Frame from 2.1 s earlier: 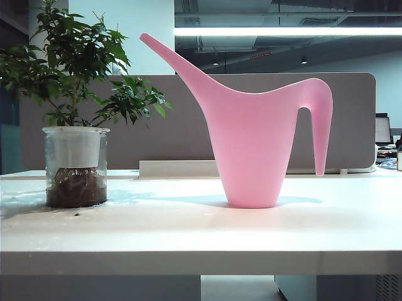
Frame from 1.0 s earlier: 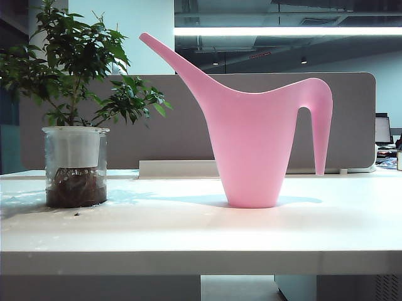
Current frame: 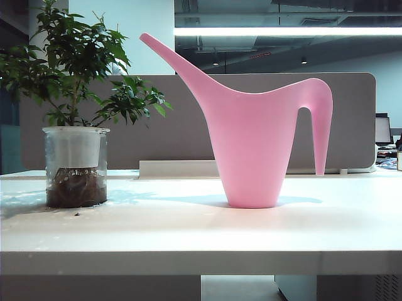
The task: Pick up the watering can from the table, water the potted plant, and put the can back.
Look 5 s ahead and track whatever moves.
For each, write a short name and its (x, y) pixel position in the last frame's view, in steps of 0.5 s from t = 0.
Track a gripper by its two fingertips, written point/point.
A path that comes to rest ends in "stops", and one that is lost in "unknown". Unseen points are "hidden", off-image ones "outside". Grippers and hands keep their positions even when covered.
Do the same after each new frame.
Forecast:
pink watering can: (249, 128) (249, 128) (249, 128) (249, 128) (249, 128) (249, 128) (249, 128) (249, 128) (250, 127) (251, 125) (254, 100)
robot's right gripper: outside outside outside outside outside (382, 3)/(383, 3) (385, 100)/(391, 100) (348, 128)/(380, 127) (310, 114)/(344, 114) (302, 131)/(321, 131) (309, 92)/(319, 91)

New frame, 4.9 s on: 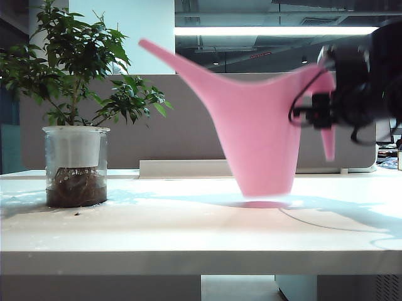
pink watering can: (255, 119) (252, 43) (234, 22) (232, 19) (231, 16) (228, 12) (220, 5) (223, 4) (222, 3) (222, 5) (239, 52)
robot's right gripper: (308, 117)/(317, 116) (308, 27)/(317, 24) outside outside outside outside outside outside outside outside (285, 25)/(294, 23)

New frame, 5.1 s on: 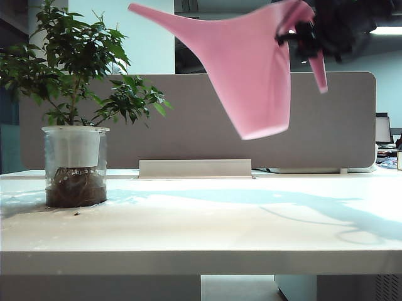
pink watering can: (243, 63) (234, 123) (233, 127) stops
robot's right gripper: (294, 55)/(304, 54) (287, 123)/(296, 123) (284, 140)/(301, 140) (292, 130)/(318, 131) (372, 119)/(372, 119) outside outside outside stops

